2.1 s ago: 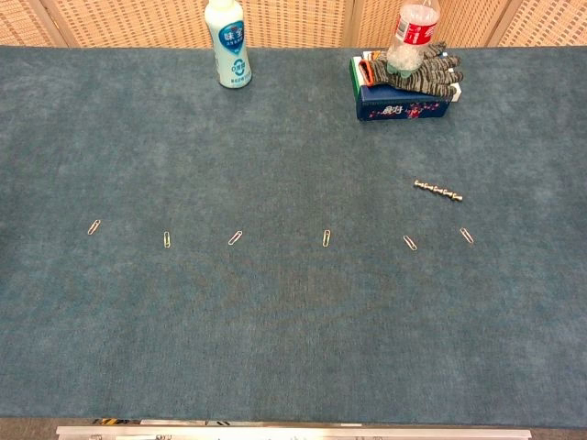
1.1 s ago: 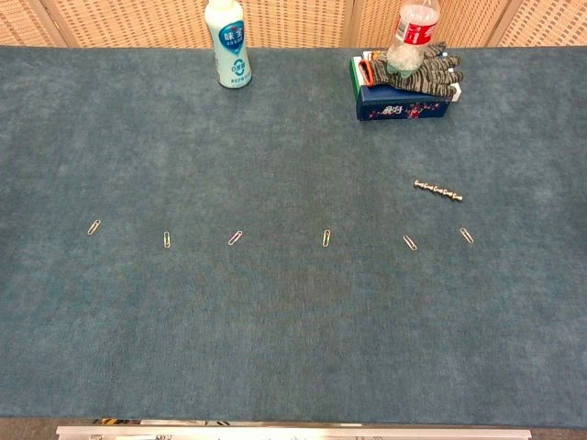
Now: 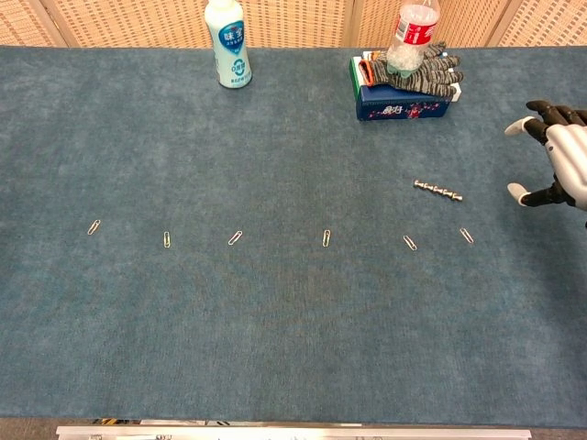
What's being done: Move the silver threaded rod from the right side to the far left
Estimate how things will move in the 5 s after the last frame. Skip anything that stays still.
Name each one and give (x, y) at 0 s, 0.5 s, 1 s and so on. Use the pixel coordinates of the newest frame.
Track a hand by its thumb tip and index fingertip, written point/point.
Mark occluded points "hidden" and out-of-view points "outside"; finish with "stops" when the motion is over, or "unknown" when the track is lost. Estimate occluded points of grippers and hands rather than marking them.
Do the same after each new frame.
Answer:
right robot hand: (510, 185)/(506, 133) (502, 199)/(499, 165) (493, 199)/(490, 170) (487, 199)/(484, 173) (475, 199)/(472, 166) (460, 204)/(456, 144) (456, 200)/(453, 141) (453, 197)/(448, 139) stops

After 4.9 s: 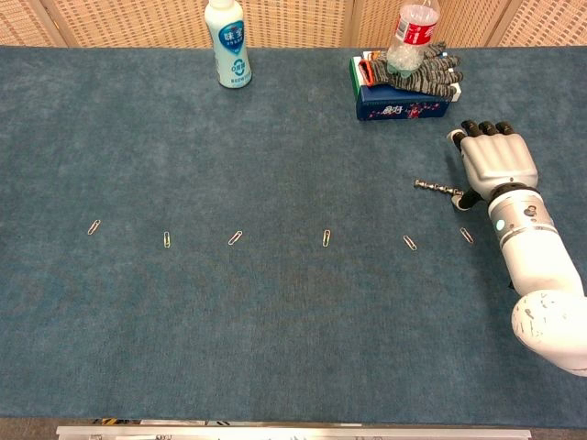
right robot hand: (454, 197)/(449, 139) (453, 176)/(449, 118) (456, 168)/(448, 129) (485, 164)/(473, 148) (481, 179)/(468, 159) (473, 180)/(460, 151) (468, 178)/(462, 161) (465, 179)/(461, 163) (460, 179)/(456, 166) (454, 179)/(449, 167) (452, 181)/(448, 170)

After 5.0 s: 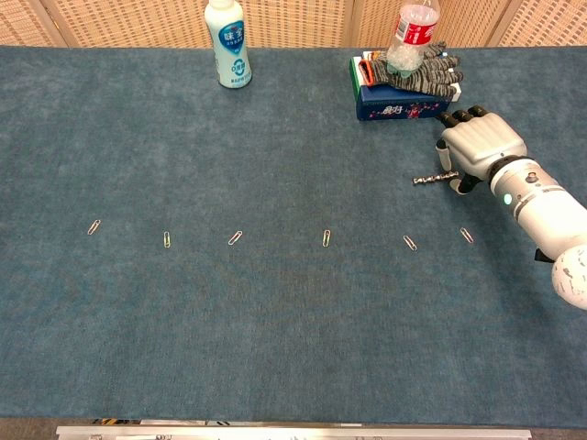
silver threaded rod: (436, 178) (436, 177) (435, 178) (434, 180) (441, 181) (471, 188) (496, 210) (501, 227) (475, 226) (433, 221) (403, 217)
metal paper clip: (467, 236) (467, 236) (467, 236) (467, 236) (467, 236) (467, 236) (467, 236) (464, 236) (447, 234) (407, 228) (379, 226)
right robot hand: (452, 181)/(448, 170) (449, 178)/(446, 170) (449, 180)/(445, 171) (447, 181)/(444, 173) (456, 178)/(453, 170) (485, 186)/(483, 178) (510, 207)/(507, 199) (514, 225)/(511, 216) (487, 223)/(485, 215) (445, 218)/(442, 210) (415, 213)/(411, 205)

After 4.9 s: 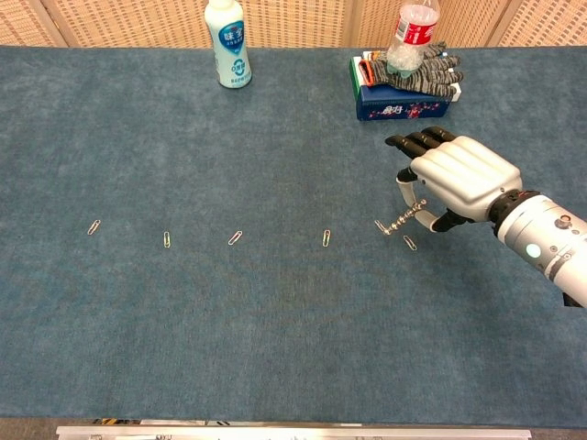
silver threaded rod: (405, 217) (394, 215) (372, 214) (358, 215) (349, 219) (337, 218) (316, 201) (294, 186) (258, 182) (264, 191) (268, 193)
metal paper clip: (381, 226) (371, 225) (349, 225) (337, 226) (328, 230) (317, 229) (296, 212) (276, 196) (241, 193) (249, 204) (253, 207)
metal paper clip: (327, 238) (327, 238) (327, 238) (327, 238) (327, 239) (325, 240) (304, 224) (283, 207) (248, 204) (253, 211) (257, 213)
right robot hand: (417, 214)/(413, 205) (406, 212)/(402, 203) (384, 210)/(380, 203) (368, 212)/(364, 203) (358, 215)/(353, 208) (347, 213)/(342, 206) (326, 197)/(321, 190) (303, 181)/(298, 175) (267, 178)/(262, 171) (265, 187)/(232, 130) (299, 173)/(260, 96)

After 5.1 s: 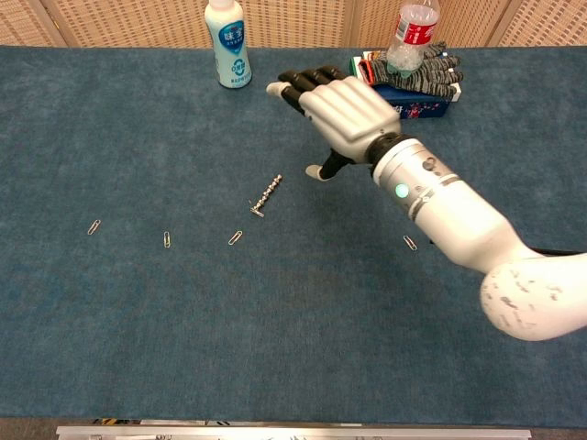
right robot hand: (307, 170)/(268, 90) (439, 119)/(413, 2) (584, 109)/(585, 0) outside outside outside outside outside outside outside outside
left robot hand: outside outside outside (29, 239)/(64, 181) (83, 230)/(134, 198) (124, 219)/(186, 200) (151, 221)/(210, 203) (178, 220)/(234, 204) (199, 223)/(251, 208) (216, 230)/(265, 217) (221, 238)/(269, 224)

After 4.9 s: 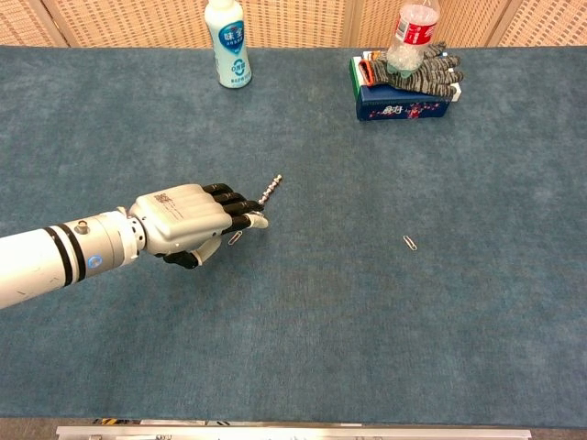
metal paper clip: hidden hidden hidden hidden hidden hidden (246, 203) (244, 199) (241, 193) (237, 187) (237, 185)
metal paper clip: (257, 213) hidden hidden hidden hidden (255, 211) (251, 208) hidden hidden (237, 191) (237, 190)
left robot hand: (219, 238)/(267, 225) (228, 238)/(275, 224) (230, 234)/(273, 220) (226, 231)/(269, 217) (229, 229)/(271, 214) (225, 225)/(265, 210) (216, 219)/(256, 203) (213, 220)/(254, 204) (209, 220)/(250, 203) (204, 213)/(244, 192) (205, 210)/(246, 177)

